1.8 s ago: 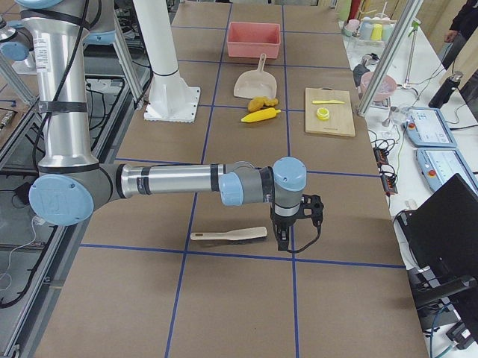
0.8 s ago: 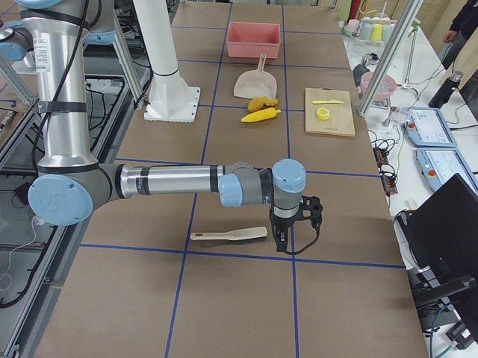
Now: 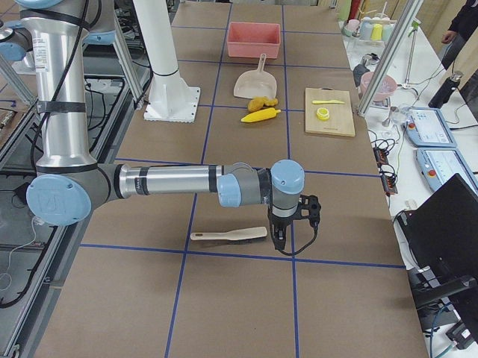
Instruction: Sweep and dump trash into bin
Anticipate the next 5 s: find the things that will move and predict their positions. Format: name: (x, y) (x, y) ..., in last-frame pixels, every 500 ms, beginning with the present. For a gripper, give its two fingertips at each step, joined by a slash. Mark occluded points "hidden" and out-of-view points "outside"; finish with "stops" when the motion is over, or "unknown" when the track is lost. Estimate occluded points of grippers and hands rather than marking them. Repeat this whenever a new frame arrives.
robot's left gripper: outside/(261, 3) outside/(259, 2) outside/(259, 1) outside/(261, 1) outside/(262, 3) (263, 6)/(260, 10) (267, 21)/(261, 24) (264, 30)/(256, 33) (266, 35)/(254, 37) (267, 43)/(253, 44) (272, 48)/(258, 50)
robot's right gripper: (278, 219)/(278, 245) (277, 216)/(278, 241) (274, 215)/(274, 241) (263, 207)/(263, 232) (238, 206)/(240, 230) (221, 217)/(225, 239) (220, 226)/(224, 248) (224, 226)/(228, 248) (222, 223)/(225, 244) (215, 224)/(218, 245) (213, 221)/(215, 242)

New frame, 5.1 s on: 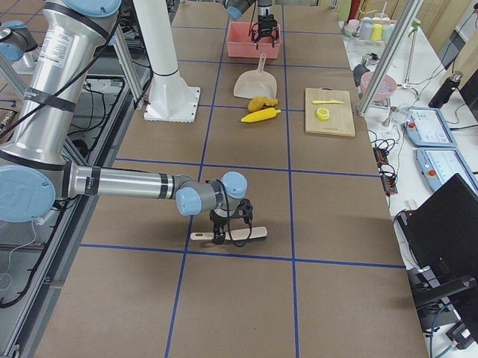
beige hand brush: (232, 236) (232, 236) (232, 236) (232, 236) (232, 236) (233, 234) (234, 233) (250, 215) (272, 190) (281, 165) (280, 149)
robot's left gripper: (272, 49)/(258, 51) (272, 58)/(257, 59) (271, 59)/(256, 60) (271, 62)/(257, 63) stops
robot's right gripper: (212, 220)/(215, 241) (207, 223)/(210, 244) (204, 228)/(206, 248) (210, 233)/(213, 251) (218, 231)/(220, 247) (217, 235)/(219, 246) (219, 235)/(219, 241) (234, 217)/(235, 223) (257, 192)/(258, 198) (267, 168)/(269, 174) (269, 150)/(269, 155)

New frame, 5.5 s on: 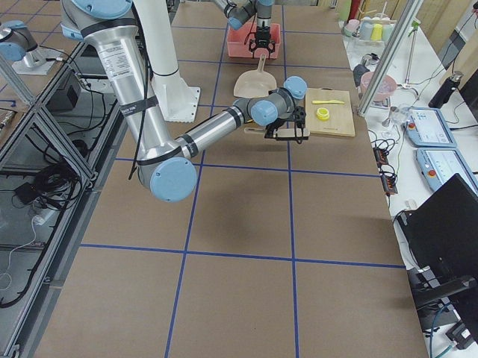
beige hand brush: (279, 133) (272, 127) (265, 121) (258, 120) (255, 119) (253, 117) (252, 116) (252, 116) (252, 115) (255, 109) (258, 103)
yellow corn cob: hidden hidden (261, 115) (261, 115) (261, 115) (261, 115) (261, 115) (261, 114) (261, 113) (261, 106) (261, 100)
robot's right gripper: (266, 133)/(266, 138) (258, 123)/(258, 128) (252, 118)/(251, 122) (246, 119)/(246, 123) (239, 118)/(238, 122) (238, 117)/(237, 120) (239, 116)/(239, 119) (238, 115)/(238, 119) (240, 115)/(240, 118) (244, 109)/(244, 113) (247, 102)/(246, 106)

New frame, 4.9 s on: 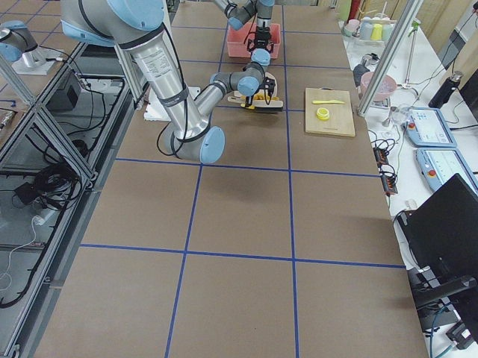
beige hand brush: (258, 104) (256, 101) (254, 98) (252, 97) (251, 97) (249, 94) (248, 91) (246, 89) (245, 92) (244, 95) (248, 102)
yellow corn cob: (261, 101) (260, 98) (259, 95) (258, 94) (258, 94) (258, 92) stops
tan ginger root: (267, 95) (267, 91) (267, 88) (266, 87) (266, 86) (265, 85) (263, 83) stops
robot's right gripper: (247, 103)/(246, 107) (246, 101)/(245, 105) (242, 98)/(241, 102) (241, 93)/(241, 97) (241, 96)/(240, 100) (240, 93)/(239, 97) (239, 86)/(238, 90) (237, 85)/(236, 89) (234, 88)/(233, 92) (233, 90)/(232, 94) (236, 99)/(235, 103)

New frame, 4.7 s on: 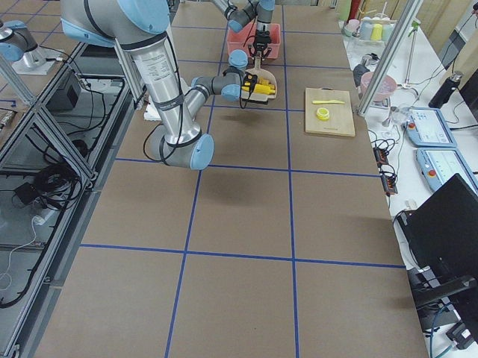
beige hand brush: (244, 95) (249, 105) (252, 114) (252, 124) (252, 134) (253, 146) (253, 160) (253, 172) stops
beige dustpan: (256, 81) (256, 81) (256, 81) (256, 81) (256, 81) (255, 79) (254, 75) (254, 68) (259, 48) (264, 27) (268, 10)
yellow corn cob: (258, 89) (260, 90) (262, 90) (262, 90) (262, 90) (262, 86) (261, 82) (261, 74) (265, 53) (270, 31) (273, 13)
brown potato: hidden hidden hidden hidden hidden hidden hidden (245, 69) (250, 49) (254, 29) (258, 13)
tan ginger root: (261, 81) (261, 81) (261, 81) (261, 81) (261, 81) (259, 79) (256, 75) (255, 68) (259, 47) (264, 27) (267, 9)
robot's left gripper: (261, 66)/(254, 65) (260, 66)/(254, 65) (260, 65)/(254, 65) (260, 66)/(255, 65) (260, 66)/(255, 65) (259, 66)/(254, 65) (257, 65)/(252, 64) (256, 60)/(251, 59) (262, 40)/(257, 40) (259, 20)/(254, 20) (254, 6)/(249, 7)
robot's right gripper: (234, 93)/(233, 97) (237, 101)/(236, 105) (240, 113)/(239, 116) (238, 122)/(237, 125) (238, 133)/(238, 137) (236, 146)/(236, 150) (235, 163)/(235, 167) (238, 173)/(238, 178) (236, 176)/(236, 180) (239, 171)/(239, 175) (242, 171)/(242, 175)

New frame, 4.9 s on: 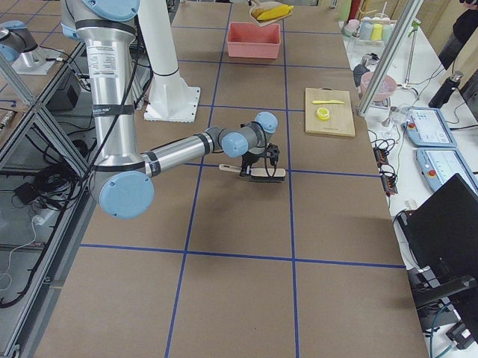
beige dustpan: (269, 10) (263, 11) (257, 12) (251, 13) (249, 14) (248, 15) (246, 15) (244, 15) (245, 14) (252, 17) (261, 23)
yellow corn cob: (274, 13) (268, 14) (263, 16) (257, 17) (255, 20) (254, 23) (253, 25) (252, 26) hidden hidden hidden
brown potato: (258, 13) (253, 13) (248, 14) (243, 14) (241, 15) (239, 16) (242, 28) (244, 37) hidden hidden hidden
tan ginger root: (268, 9) (263, 10) (257, 11) (252, 12) (252, 13) (252, 15) (249, 21) (245, 28) (239, 37) stops
robot's left gripper: (254, 7)/(250, 8) (247, 6)/(243, 7) (239, 4)/(235, 5) (238, 3)/(234, 4) (235, 1)/(231, 2) outside/(230, 1) outside/(229, 0) outside outside outside outside/(251, 1)
robot's right gripper: (242, 171)/(241, 175) (242, 170)/(242, 175) (244, 169)/(243, 175) (245, 165)/(245, 176) (249, 159)/(248, 176) (270, 159)/(269, 177) (290, 161)/(291, 181) (292, 185)/(294, 207) (288, 208)/(286, 232) (292, 209)/(290, 233) (288, 211)/(285, 235)

